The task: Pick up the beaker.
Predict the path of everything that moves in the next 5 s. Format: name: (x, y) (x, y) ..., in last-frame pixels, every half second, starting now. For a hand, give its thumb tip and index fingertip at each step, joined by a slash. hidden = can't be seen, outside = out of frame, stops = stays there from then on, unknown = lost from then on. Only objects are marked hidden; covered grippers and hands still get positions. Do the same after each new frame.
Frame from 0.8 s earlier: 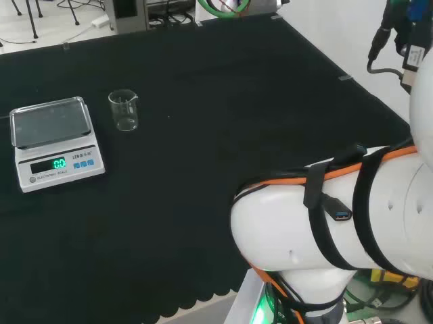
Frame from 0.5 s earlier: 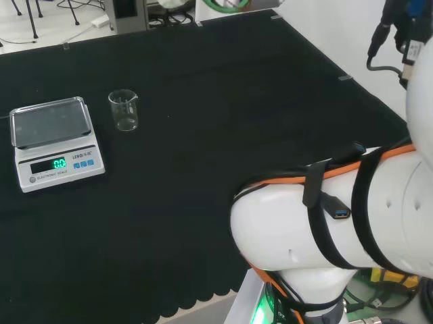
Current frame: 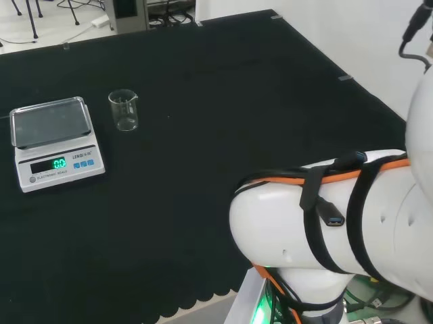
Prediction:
robot hand: outside (196, 14)/(206, 0) (182, 35)/(193, 1) (154, 64)/(163, 15) (126, 81)/(129, 34) (98, 93)/(98, 51) (106, 109)/(107, 68) (112, 117)/(112, 79) (117, 122)/(114, 86) (121, 126)/(116, 92) (123, 124)/(116, 92)

